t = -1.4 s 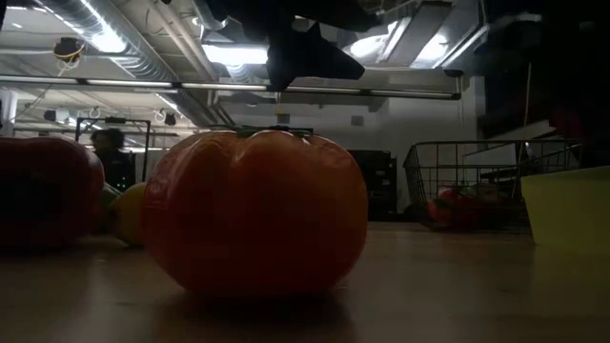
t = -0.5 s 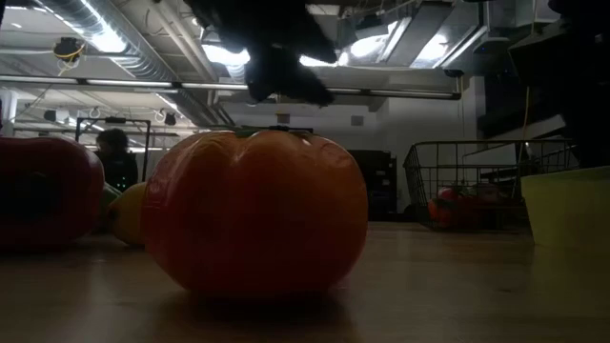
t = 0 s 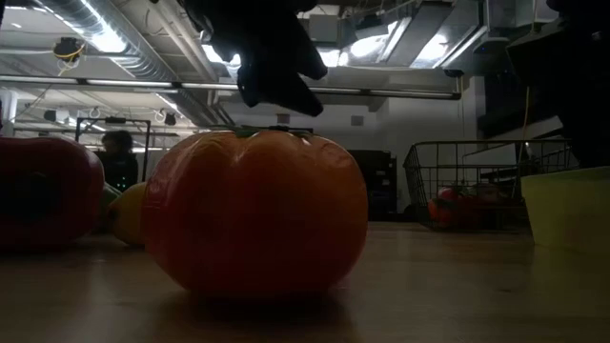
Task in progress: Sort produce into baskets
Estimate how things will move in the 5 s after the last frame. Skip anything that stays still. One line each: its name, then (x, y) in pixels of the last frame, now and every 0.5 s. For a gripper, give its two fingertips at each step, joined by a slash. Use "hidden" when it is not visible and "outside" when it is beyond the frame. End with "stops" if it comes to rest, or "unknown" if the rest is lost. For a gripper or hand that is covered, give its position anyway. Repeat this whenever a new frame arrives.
yellow lemon: (145, 215) (145, 215) (145, 215) (145, 215) (145, 215) (145, 215) (145, 215) (146, 215) (162, 188) (188, 142) (269, 80)
robot's left gripper: (318, 112)/(319, 78) (323, 114)/(323, 80) (260, 114)/(244, 73) (161, 133)/(179, 98) (152, 168)/(188, 135) (154, 174)/(191, 128) (165, 165)/(200, 109) (145, 209)/(182, 180) (150, 224)/(179, 208) (154, 198)/(174, 180) (285, 94)/(307, 52)
robot's right gripper: outside/(598, 156) outside/(598, 156) outside/(597, 156) outside/(595, 157) outside/(594, 158) outside/(590, 160) outside/(590, 160) outside/(590, 160) outside/(595, 160) (586, 98)/(542, 99) (555, 88)/(524, 97)

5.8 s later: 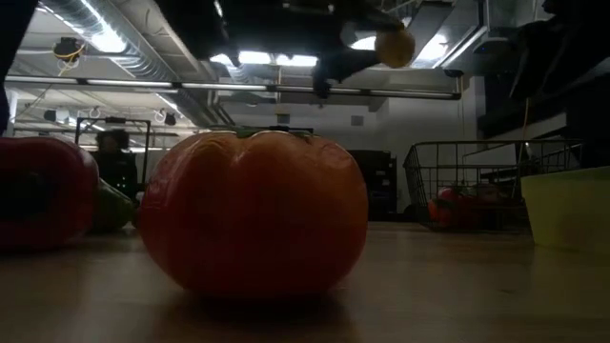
yellow lemon: (395, 47) (420, 113) (445, 180) stops
robot's left gripper: (392, 54)/(405, 28) (432, 95)/(449, 80) (425, 123)/(449, 107) (398, 94)/(421, 77) (344, 35)/(359, 13) (298, 20)/outside (229, 14)/outside (227, 11)/outside (226, 12)/outside (226, 12)/outside (230, 17)/outside
robot's right gripper: (553, 77)/(520, 90) (556, 74)/(522, 89) (558, 74)/(522, 89) (556, 72)/(521, 88) (554, 27)/(503, 61) outside outside (347, 44)/(331, 85) (311, 101)/(303, 130) (293, 144)/(286, 166) (288, 179)/(283, 191)

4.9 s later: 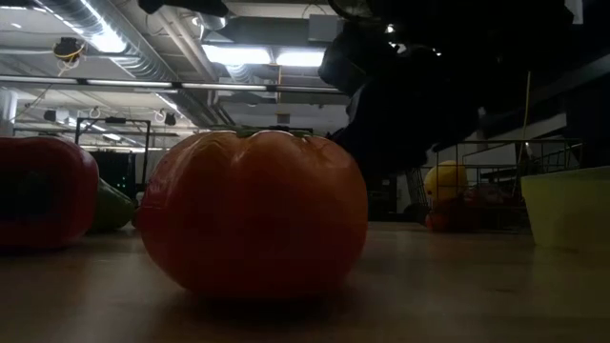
red apple: hidden hidden (353, 128) (415, 110) (456, 128) (465, 146) (474, 174) (482, 203) stops
robot's left gripper: (228, 15)/outside (234, 24)/outside (234, 24)/outside (235, 23)/outside (237, 21)/outside (236, 22)/outside (237, 23)/outside (236, 68)/(246, 43) (217, 120)/(210, 116) (209, 169)/(191, 166) (193, 216)/(175, 222)
robot's right gripper: (289, 180)/(283, 192) (291, 175)/(286, 186) (346, 94)/(340, 114) (410, 88)/(414, 93) (451, 124)/(458, 119) (452, 126)/(459, 122) (452, 126)/(459, 121) (450, 126)/(460, 121) (451, 126)/(460, 121) (451, 127)/(459, 123) (456, 128)/(463, 125)

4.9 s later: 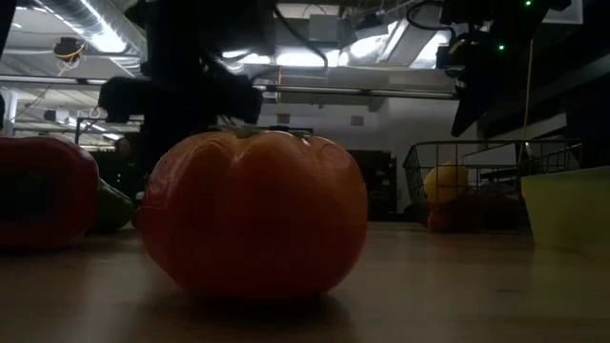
orange fruit: hidden hidden hidden (421, 78) (444, 115) (467, 153) (483, 174) (498, 190) (513, 207) stops
robot's left gripper: (195, 209)/(176, 213) (200, 217)/(188, 219) (359, 126)/(373, 105) (430, 79)/(448, 57) (449, 113)/(469, 95) (440, 126)/(470, 104) (395, 100)/(420, 81) (318, 49)/(330, 19) (256, 73)/(266, 44) (246, 87)/(255, 58) (246, 86)/(254, 56)
robot's right gripper: (456, 128)/(463, 125) (456, 128)/(463, 125) (454, 128)/(461, 125) (441, 105)/(451, 105) (431, 81)/(443, 85) (430, 79)/(440, 85) (427, 68)/(434, 84) (418, 60)/(426, 82) (371, 89)/(387, 110) (301, 86)/(323, 102) (282, 140)/(309, 153)

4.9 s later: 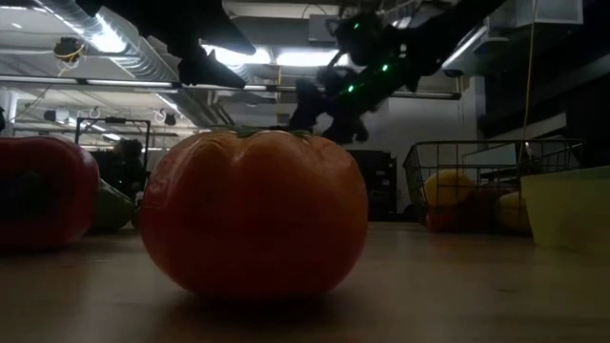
robot's right gripper: (286, 128)/(312, 142) (267, 166)/(297, 173) (278, 192)/(308, 197) (281, 192)/(301, 194) (287, 193)/(300, 194) (287, 197)/(292, 197) (289, 197)/(289, 197) (276, 193)/(282, 196) (258, 178)/(282, 191) (257, 173)/(282, 185) (253, 173)/(275, 186)

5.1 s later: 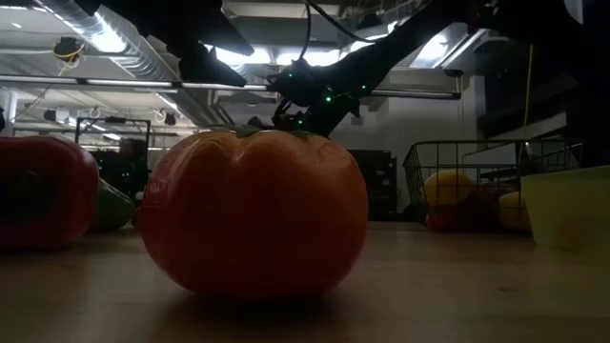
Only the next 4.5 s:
small pale peach: hidden hidden hidden hidden hidden hidden hidden (361, 116) (370, 91) (378, 66)
robot's left gripper: (246, 85)/(252, 57) (235, 133)/(260, 114) (252, 189)/(283, 179) (256, 210)/(289, 202) (261, 212)/(287, 206) (271, 212)/(286, 208) (322, 179)/(332, 165) (362, 123)/(367, 101) (376, 86)/(378, 58) (378, 76)/(379, 48)
robot's right gripper: (253, 172)/(274, 185) (292, 145)/(311, 156) (324, 132)/(340, 141) (352, 96)/(364, 105) (398, 52)/(407, 59) (431, 96)/(437, 102) (402, 91)/(403, 100) (395, 78)/(388, 81) (391, 51)/(375, 53) (393, 46)/(374, 48)

